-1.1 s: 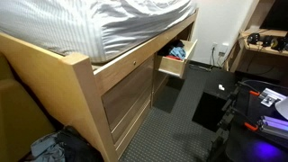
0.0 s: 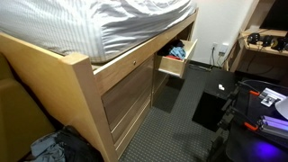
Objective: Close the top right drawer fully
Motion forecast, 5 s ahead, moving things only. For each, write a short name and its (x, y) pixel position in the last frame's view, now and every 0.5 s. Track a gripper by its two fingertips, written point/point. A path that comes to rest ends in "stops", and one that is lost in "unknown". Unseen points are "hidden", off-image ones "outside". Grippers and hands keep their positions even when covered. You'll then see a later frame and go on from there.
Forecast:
gripper: outside (239, 27)/(238, 32) (238, 30)/(235, 36) (227, 49)/(217, 54) (224, 54)/(213, 58) (235, 50)/(221, 51) (236, 49)/(222, 50) (228, 40)/(215, 39) (228, 55)/(216, 53) (222, 62)/(210, 60) (215, 70)/(203, 68)

